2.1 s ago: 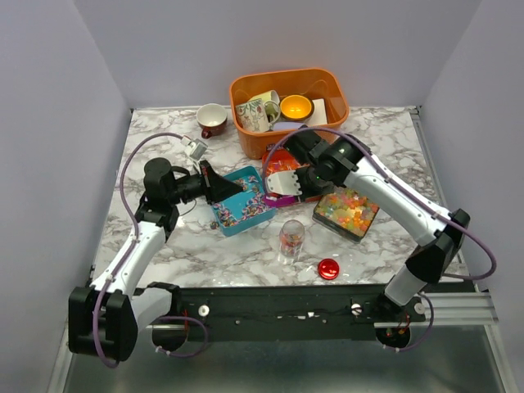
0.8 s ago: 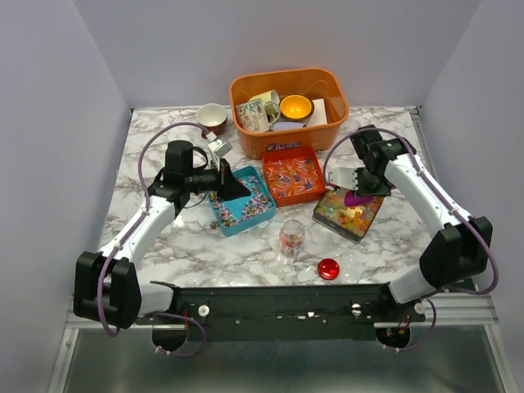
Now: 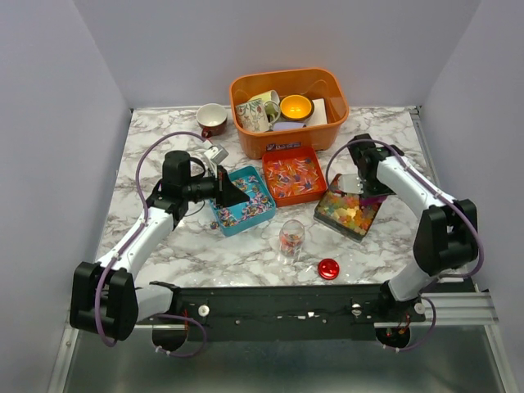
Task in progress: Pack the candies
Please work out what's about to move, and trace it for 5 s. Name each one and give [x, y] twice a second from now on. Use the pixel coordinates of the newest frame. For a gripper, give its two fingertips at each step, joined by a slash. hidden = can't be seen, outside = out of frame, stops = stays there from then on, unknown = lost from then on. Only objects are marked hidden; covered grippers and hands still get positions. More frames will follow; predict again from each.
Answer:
purple scoop: [373, 196] [359, 196] [348, 201] [336, 206] [342, 209] [344, 208] [344, 186] [322, 196] [326, 209] [321, 212] [316, 211]
metal tin of colourful candies: [349, 207] [349, 207] [349, 207] [344, 213] [340, 218] stops
robot's left gripper: [250, 197]/[250, 197] [249, 198]/[249, 198] [247, 199]/[247, 199] [242, 196]/[242, 196] [238, 195]/[239, 195] [238, 191]/[238, 191] [229, 182]/[243, 190] [211, 178]/[231, 185] [192, 175]/[215, 180] [187, 176]/[211, 181] [186, 171]/[211, 177]
robot's right gripper: [396, 192]/[395, 186] [386, 194]/[385, 188] [374, 193]/[371, 187] [354, 200]/[350, 194] [351, 212]/[348, 206] [357, 213]/[356, 207] [355, 199]/[355, 192] [341, 199]/[340, 191] [354, 201]/[350, 194] [347, 197]/[342, 190] [341, 192]/[336, 185]

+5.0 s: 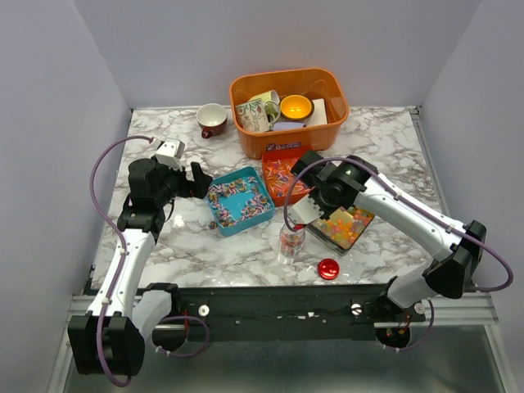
purple scoop: [316, 211] [312, 211] [319, 207] [288, 188] [278, 178] [326, 183] [356, 201] [371, 207] [370, 206] [367, 191] [357, 167]
blue candy tray: [240, 201] [240, 201] [240, 201] [240, 201] [240, 201] [240, 201] [240, 201] [240, 201] [239, 202] [233, 205] [227, 208]
red-orange candy tray: [293, 176] [293, 176] [293, 176] [293, 176] [293, 176] [293, 176] [293, 176] [293, 176] [292, 178] [289, 186] [284, 193]
robot's left gripper: [186, 171]/[211, 177] [186, 170]/[211, 175] [195, 168]/[217, 173] [234, 173]/[234, 173] [261, 175]/[261, 175] [268, 143]/[268, 143] [288, 171]/[292, 184] [296, 189]/[296, 203] [289, 204]/[289, 206] [278, 216]/[278, 216] [274, 217]/[273, 223]
robot's right gripper: [341, 192]/[336, 185] [341, 192]/[336, 186] [345, 189]/[339, 183] [315, 183]/[313, 175] [295, 181]/[294, 173] [338, 189]/[340, 182] [372, 209]/[375, 202] [380, 217]/[384, 211] [378, 217]/[382, 212] [375, 210]/[379, 204] [370, 164]/[372, 157]

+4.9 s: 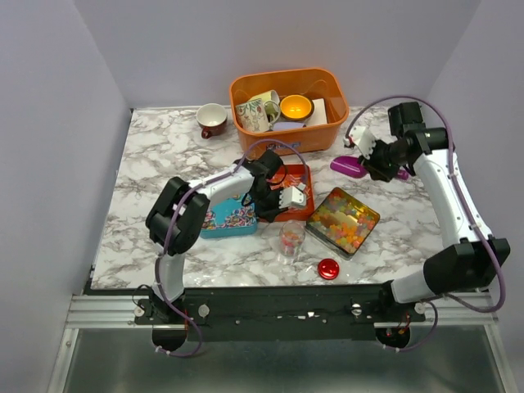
purple scoop: [364, 170] [336, 159] [316, 157] [307, 165] [303, 172] [299, 178] [295, 185] [290, 194] [287, 198] stops
robot's left gripper: [273, 221]/[273, 222] [275, 189]/[280, 212] [234, 193]/[253, 203] [234, 209]/[253, 210] [236, 208]/[255, 208] [237, 206]/[256, 206] [237, 205]/[256, 205] [237, 204]/[256, 205] [239, 201]/[257, 202] [237, 203]/[255, 204] [236, 206]/[254, 208]
robot's right gripper: [373, 176]/[376, 170] [352, 156]/[352, 149] [339, 143]/[335, 136] [327, 151]/[322, 146] [318, 156]/[313, 151] [312, 165]/[307, 161] [310, 174]/[305, 169] [298, 184]/[293, 179] [296, 192]/[291, 187] [297, 199]/[293, 194] [294, 204]/[291, 198]

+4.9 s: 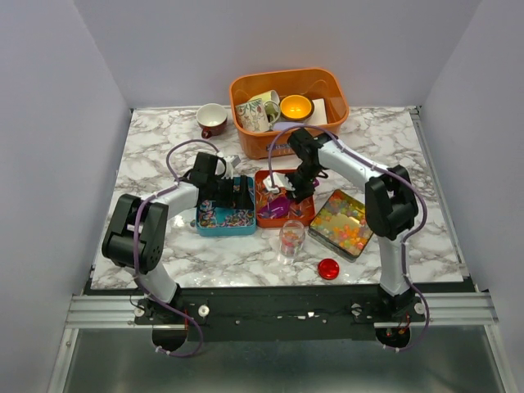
purple scoop: [286, 201] [288, 202] [295, 193] [301, 183] [318, 183] [340, 205] [331, 210] [327, 210] [323, 208] [323, 195] [317, 184]
robot's left gripper: [235, 206]/[254, 207] [244, 197]/[258, 201] [234, 187]/[246, 192] [222, 183]/[235, 191] [202, 171]/[222, 180] [199, 174]/[220, 182] [195, 178]/[217, 185] [193, 179]/[215, 186] [191, 178]/[214, 183] [195, 183]/[217, 187] [214, 198]/[233, 204]
robot's right gripper: [294, 204]/[291, 198] [298, 205]/[295, 199] [305, 201]/[303, 195] [312, 191]/[311, 185] [332, 189]/[332, 181] [353, 209]/[352, 201] [348, 211]/[345, 203] [345, 207]/[342, 199] [342, 204]/[338, 197] [344, 187]/[340, 179] [335, 182]/[332, 175]

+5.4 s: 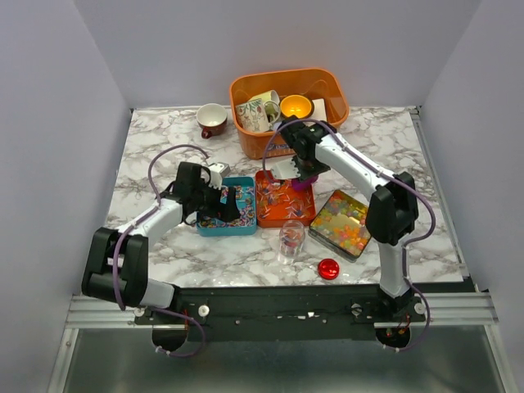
purple scoop: [306, 178] [291, 189] [282, 200] [281, 206] [284, 206] [294, 194] [305, 184] [318, 185] [330, 210] [326, 216] [324, 215]
robot's left gripper: [221, 208]/[239, 215] [226, 206]/[244, 210] [230, 203]/[247, 206] [230, 201]/[248, 204] [229, 192]/[245, 196] [228, 179]/[244, 185] [215, 168]/[231, 176] [209, 164]/[227, 171] [204, 173]/[224, 181] [201, 177]/[221, 185] [201, 176]/[221, 183]
robot's right gripper: [325, 170]/[322, 164] [315, 175]/[311, 169] [298, 190]/[294, 186] [289, 198]/[284, 193] [295, 202]/[290, 197] [308, 195]/[305, 189] [315, 182]/[313, 175] [337, 191]/[335, 183] [350, 208]/[346, 201] [348, 212]/[344, 204] [346, 206]/[342, 199]

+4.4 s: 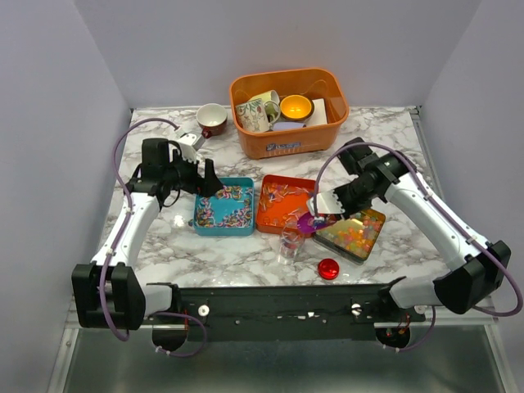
purple scoop: [327, 216] [324, 215] [322, 214] [321, 213] [320, 212] [323, 210] [368, 172] stops
robot's left gripper: [201, 177]/[222, 185] [200, 176]/[221, 183] [200, 174]/[221, 182] [199, 173]/[220, 180] [199, 171]/[220, 178] [200, 171]/[221, 177] [196, 167]/[218, 172] [200, 163]/[222, 175] [203, 169]/[225, 180] [197, 186]/[219, 195] [188, 182]/[209, 189]
robot's right gripper: [349, 211]/[345, 204] [346, 209]/[342, 202] [344, 202]/[339, 196] [343, 196]/[338, 190] [343, 193]/[338, 186] [348, 194]/[343, 187] [372, 187]/[377, 183] [371, 185]/[377, 185] [368, 170]/[383, 165] [342, 248]/[341, 242] [346, 243]/[346, 243]

